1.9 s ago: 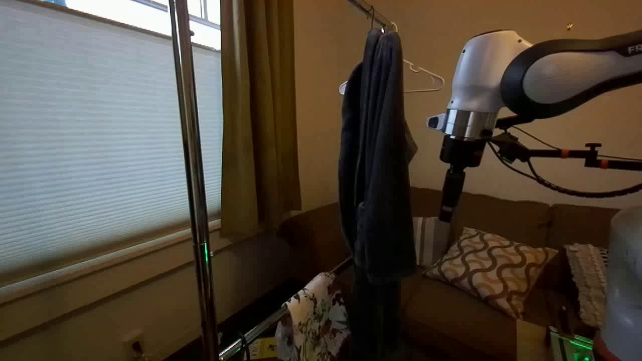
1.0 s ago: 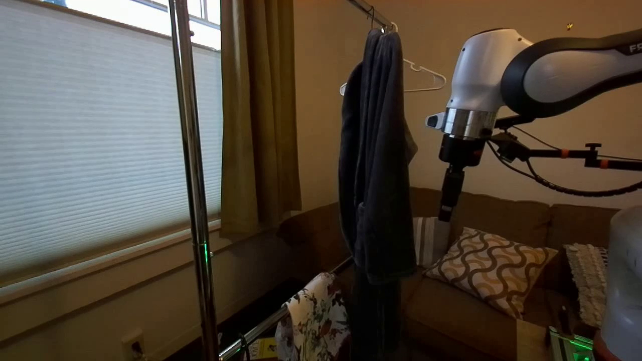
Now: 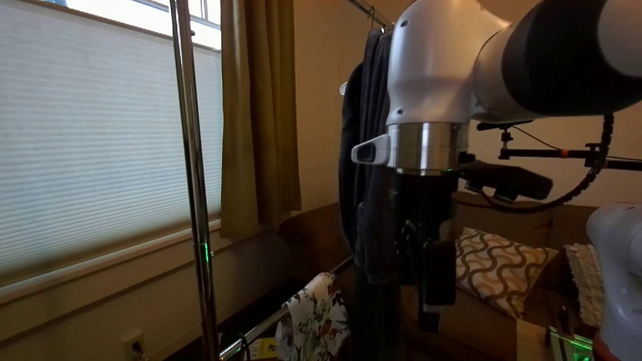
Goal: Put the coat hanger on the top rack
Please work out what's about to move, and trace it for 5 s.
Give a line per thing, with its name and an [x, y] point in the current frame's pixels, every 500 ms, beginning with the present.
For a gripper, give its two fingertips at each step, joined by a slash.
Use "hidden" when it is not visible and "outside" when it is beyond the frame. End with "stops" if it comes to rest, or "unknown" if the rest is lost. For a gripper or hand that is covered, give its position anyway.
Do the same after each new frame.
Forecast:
gripper: [406, 283]/[426, 325] [399, 288]/[417, 329] [404, 320]/outside outside outside outside outside outside outside outside outside

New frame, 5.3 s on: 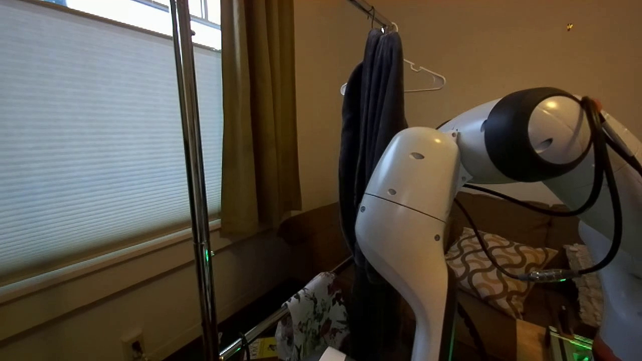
black coat hanger: [245, 349] [250, 347] [270, 345] [288, 348] [300, 349] [311, 349] [322, 343] [324, 339] [325, 336] [330, 328] [330, 313]

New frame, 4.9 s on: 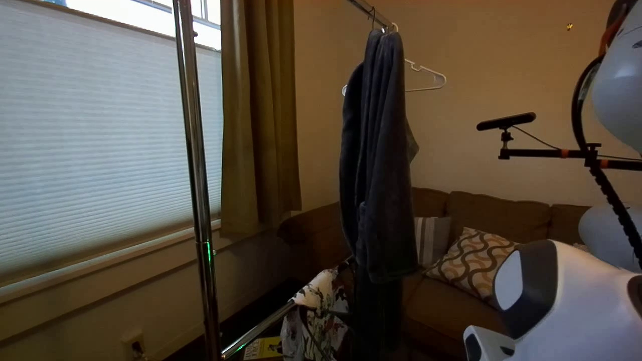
black coat hanger: [333, 325] [321, 280] [294, 225] [279, 197] [229, 111] [229, 51] [241, 21] [232, 15] [227, 15] [223, 17] [221, 18]
gripper: outside outside [351, 320]/[349, 322] [338, 276]/[336, 277] [300, 206]/[299, 207] [292, 128]/[290, 129] [291, 92]/[289, 91] [267, 74]/[264, 74] [263, 67]/[261, 67] [255, 67]/[252, 66] [277, 60]/[253, 47]

